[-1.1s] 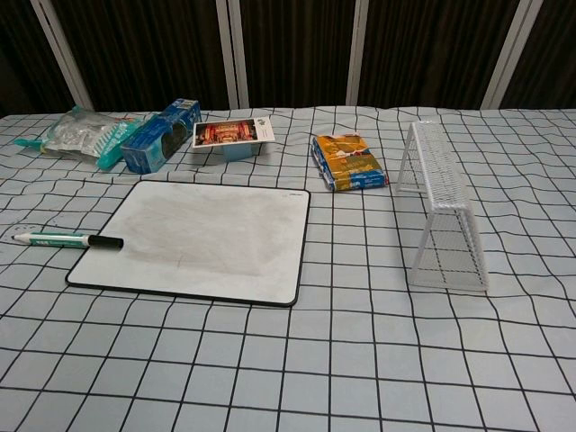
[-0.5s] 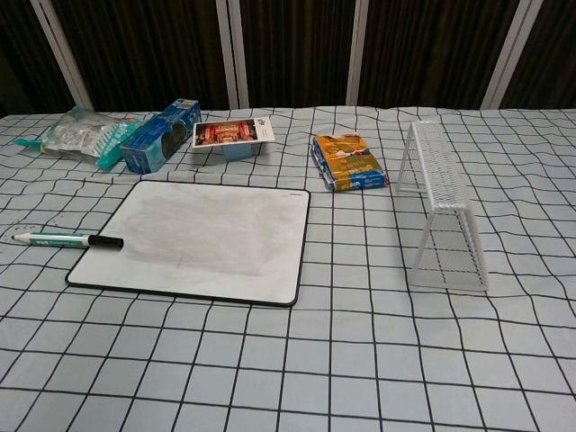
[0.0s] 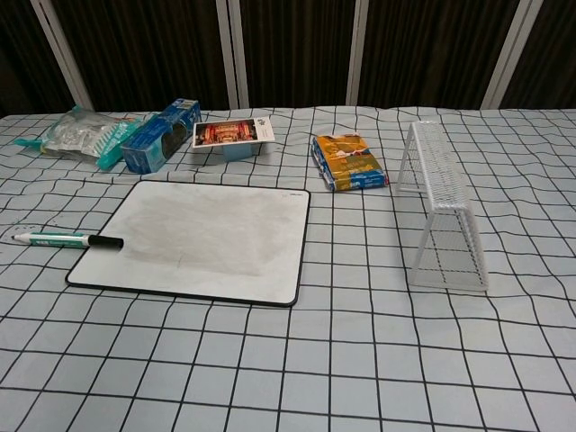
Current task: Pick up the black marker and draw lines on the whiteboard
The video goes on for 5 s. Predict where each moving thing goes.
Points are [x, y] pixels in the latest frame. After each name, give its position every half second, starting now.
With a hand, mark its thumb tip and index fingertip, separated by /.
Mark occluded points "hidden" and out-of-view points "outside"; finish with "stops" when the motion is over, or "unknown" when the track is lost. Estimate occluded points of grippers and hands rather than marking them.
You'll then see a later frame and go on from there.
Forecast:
green and white marker with black cap: [68, 240] [68, 240] [68, 240] [69, 238] [85, 215] [149, 158] [223, 143] [236, 158] [245, 171] [246, 180] [249, 200]
robot hand with orange thumb: outside [25, 225]/[36, 199] [55, 242]/[66, 222] [73, 245]/[79, 232] [88, 223]/[92, 208] [148, 163]/[148, 146] [224, 148]/[220, 130] [238, 161]/[233, 145] [247, 175]/[242, 160] [248, 184]/[245, 170] [250, 204]/[248, 189]

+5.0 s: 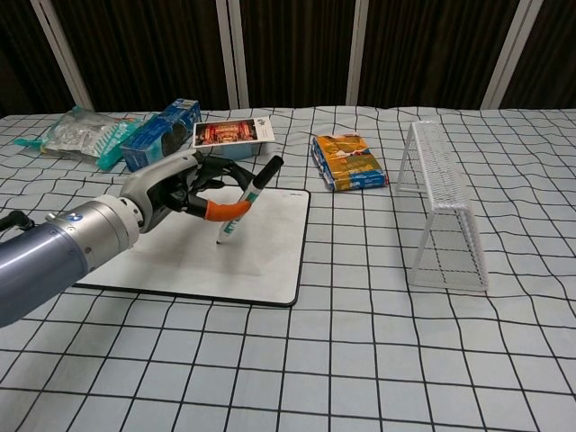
green and white marker with black cap: [249, 200] [238, 176] [235, 163] [243, 179] [251, 179] [252, 183] [246, 188] [210, 171] [162, 108] [119, 113] [62, 204]
robot hand with orange thumb: [250, 204]/[248, 189] [239, 184]/[234, 166] [236, 169]/[231, 151] [245, 183]/[242, 168] [253, 184]/[249, 168] [253, 187]/[250, 172] [247, 192]/[245, 178] [211, 176]/[211, 162] [163, 116]/[161, 98] [122, 120]/[123, 101] [60, 204]/[72, 179]

